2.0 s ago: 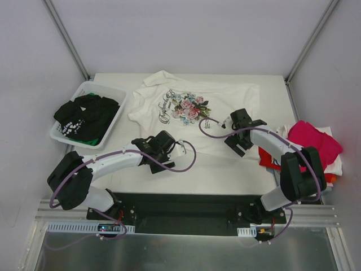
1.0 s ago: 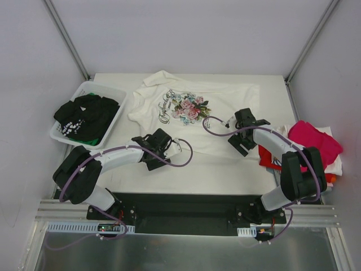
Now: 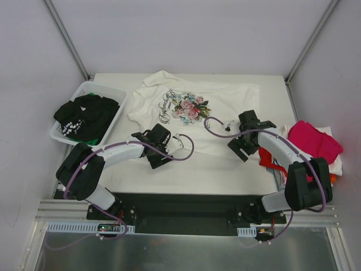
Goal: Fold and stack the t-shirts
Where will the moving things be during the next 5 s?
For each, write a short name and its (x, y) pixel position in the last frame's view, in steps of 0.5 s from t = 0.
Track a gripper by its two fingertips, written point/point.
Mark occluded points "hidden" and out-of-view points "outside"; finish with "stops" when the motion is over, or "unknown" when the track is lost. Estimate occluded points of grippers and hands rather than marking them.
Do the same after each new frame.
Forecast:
white floral-print t-shirt: (192, 117) (192, 117) (192, 117) (192, 117) (191, 118) (190, 120) (187, 125) (189, 122) (191, 119) (192, 116) (192, 116)
robot's left gripper: (154, 153)/(158, 165) (153, 153)/(158, 165) (153, 151)/(158, 162) (155, 153)/(156, 155) (151, 151)/(152, 152) (148, 154)/(148, 155) (145, 162)/(145, 162) (149, 142)/(149, 143) (145, 125)/(146, 125) (148, 117)/(149, 118) (149, 118)/(149, 119)
robot's right gripper: (244, 159)/(255, 148) (245, 166)/(255, 154) (247, 165)/(257, 155) (251, 159)/(252, 158) (253, 155)/(253, 155) (252, 155)/(252, 155) (254, 159)/(254, 159) (252, 143)/(252, 143) (254, 133)/(254, 133) (252, 129)/(252, 129) (251, 128)/(252, 127)

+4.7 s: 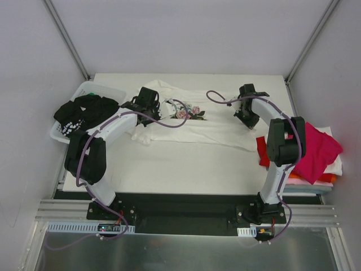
robot's left gripper: (149, 118)/(149, 119) (149, 119)/(149, 119) (151, 114)/(151, 115) (152, 102)/(153, 106) (148, 101)/(152, 119) (135, 97)/(142, 114) (132, 101)/(139, 118) (131, 106)/(138, 122) (136, 112)/(142, 125) (139, 117)/(139, 118) (139, 108)/(139, 109)
robot's right gripper: (251, 128)/(251, 128) (246, 131)/(255, 123) (246, 133)/(256, 123) (246, 135)/(257, 125) (246, 136)/(257, 127) (247, 139)/(258, 130) stops

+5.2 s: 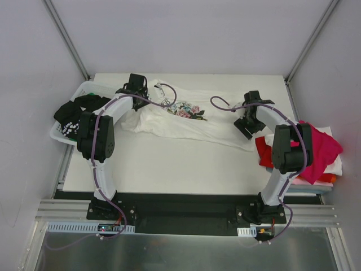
robot's left gripper: (138, 103)/(138, 104) (133, 92)/(136, 100) (132, 98)/(137, 109) (138, 101)/(143, 113) (140, 109)/(145, 120) (140, 115)/(145, 125) (141, 121)/(144, 127) (142, 125)/(142, 125) (135, 119)/(135, 120) (128, 112)/(130, 118) (126, 104)/(130, 115)

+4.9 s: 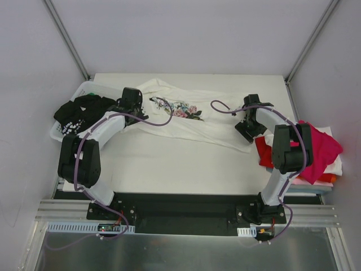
white floral-print t-shirt: (188, 115) (188, 115) (188, 115) (188, 115) (188, 115) (188, 117) (188, 123) (188, 129) stops
robot's left gripper: (127, 107)/(130, 117) (129, 99)/(135, 111) (140, 109)/(147, 122) (143, 114)/(151, 128) (141, 114)/(151, 129) (139, 121)/(149, 135) (145, 131)/(154, 145) (143, 138)/(153, 152) (143, 121)/(154, 137) (147, 86)/(158, 102) (143, 81)/(154, 95)
robot's right gripper: (251, 142)/(261, 134) (252, 142)/(261, 133) (236, 130)/(250, 119) (229, 138)/(241, 126) (231, 142)/(242, 130) (233, 142)/(244, 131) (240, 147)/(251, 135) (242, 150)/(254, 138) (241, 143)/(254, 130) (239, 107)/(253, 95) (238, 101)/(253, 91)

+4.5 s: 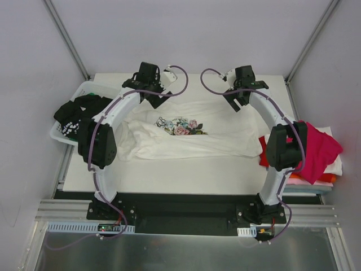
robot's left gripper: (147, 86)/(158, 102) (143, 81)/(154, 95) (145, 84)/(156, 98) (147, 92)/(157, 107) (150, 97)/(158, 112) (149, 98)/(157, 113) (150, 97)/(159, 112) (150, 97)/(158, 112) (150, 99)/(158, 114) stops
robot's right gripper: (239, 107)/(253, 95) (238, 101)/(253, 91) (239, 101)/(253, 92) (240, 100)/(255, 92) (239, 102)/(254, 96) (237, 102)/(251, 96) (239, 103)/(253, 96) (239, 106)/(253, 98) (239, 112)/(252, 104) (239, 115)/(251, 105) (241, 112)/(253, 103)

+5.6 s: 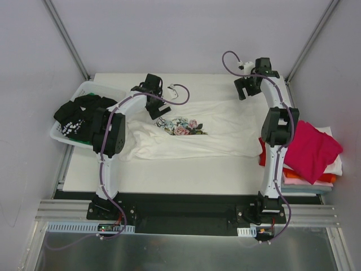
robot's left gripper: (150, 101)/(157, 116) (150, 101)/(158, 116) (150, 101)/(157, 116) (150, 101)/(157, 116) (150, 101)/(157, 116) (151, 100)/(158, 116) (150, 95)/(158, 111) (149, 97)/(155, 112) (147, 98)/(152, 108) (145, 103)/(146, 104) (145, 104)/(145, 104)
robot's right gripper: (240, 99)/(254, 93) (238, 101)/(252, 95) (240, 103)/(254, 96) (242, 107)/(253, 99) (242, 109)/(251, 102) (244, 108)/(248, 105) (244, 109)/(246, 106) (244, 109)/(246, 107) (244, 109)/(247, 107) (245, 109)/(247, 107) (247, 114)/(248, 113)

